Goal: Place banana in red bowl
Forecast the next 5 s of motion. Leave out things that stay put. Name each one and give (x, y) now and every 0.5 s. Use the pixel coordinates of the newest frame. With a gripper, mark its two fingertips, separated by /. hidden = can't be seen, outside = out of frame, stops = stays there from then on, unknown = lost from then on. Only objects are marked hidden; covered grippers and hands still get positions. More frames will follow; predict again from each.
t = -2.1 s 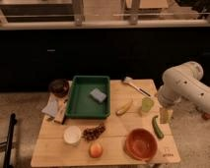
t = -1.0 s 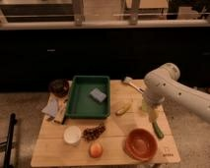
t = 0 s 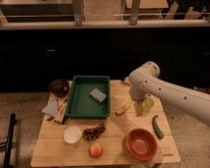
robot's right gripper: (138, 114)/(130, 93) (134, 112)/(127, 92) (132, 109)/(126, 90) (129, 109)/(124, 90) (127, 109)/(123, 90) (126, 110)/(123, 91) (126, 111)/(123, 93) (126, 112)/(124, 94) (127, 112)/(126, 95) (128, 113)/(127, 96) (128, 114)/(127, 97)

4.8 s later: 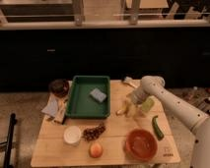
yellow banana: (125, 109) (125, 109) (125, 109) (125, 109) (124, 108) (125, 107) (125, 105) (126, 103) (128, 100) (129, 98) (131, 97)
robot's right gripper: (128, 114)/(127, 96) (128, 114)/(127, 97) (128, 114)/(127, 97) (128, 114)/(126, 98) (127, 110)/(126, 102) (128, 105)/(127, 104) (129, 103)/(129, 101) (131, 100)/(130, 99) (132, 99)/(132, 97) (134, 97)/(134, 96) (135, 98)/(134, 94)

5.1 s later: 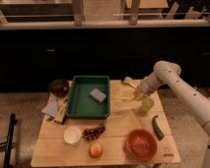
yellow banana: (131, 97) (132, 98) (133, 100) (134, 102) (134, 104) (135, 109) (136, 114) (137, 121) (137, 126) (138, 130) (140, 132)
robot's right gripper: (135, 98)/(134, 93) (136, 97)/(135, 94) (136, 98)/(135, 95) (137, 100)/(136, 97) (138, 101)/(137, 99) (139, 104)/(138, 102) (140, 110)/(139, 108) (142, 117)/(140, 114) (142, 122)/(141, 119) (144, 125)/(143, 122) (146, 128)/(144, 125)

